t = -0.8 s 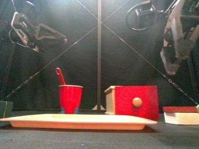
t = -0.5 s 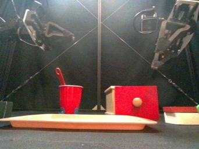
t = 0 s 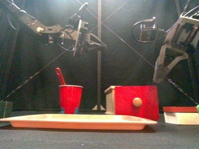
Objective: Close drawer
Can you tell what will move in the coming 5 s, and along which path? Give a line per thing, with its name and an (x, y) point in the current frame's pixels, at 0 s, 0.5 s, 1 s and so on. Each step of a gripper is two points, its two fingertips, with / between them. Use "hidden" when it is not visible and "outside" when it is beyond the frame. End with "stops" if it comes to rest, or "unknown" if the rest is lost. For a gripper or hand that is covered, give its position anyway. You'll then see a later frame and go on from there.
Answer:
red drawer with wooden knob: (134, 102) (134, 102) (134, 102) (136, 102) (136, 102) (133, 101) (132, 101) (130, 101) stops
robot's left gripper: (102, 48)/(105, 44) (115, 72)/(119, 68) (115, 84)/(119, 81) (115, 89)/(119, 87) (114, 89)/(119, 87) (114, 90)/(119, 87) (115, 90)/(119, 87) (115, 89)/(119, 87) (118, 90)/(122, 87) (123, 89)/(127, 87) (127, 89)/(132, 85)
robot's right gripper: (157, 72)/(154, 78) (155, 87)/(153, 90) (149, 91)/(148, 93) (143, 93)/(143, 94) (140, 94)/(140, 95) (132, 86)/(133, 88) (130, 86)/(131, 88) (125, 86)/(126, 88) (124, 86)/(125, 87) (125, 86)/(126, 88) (130, 88)/(131, 89)

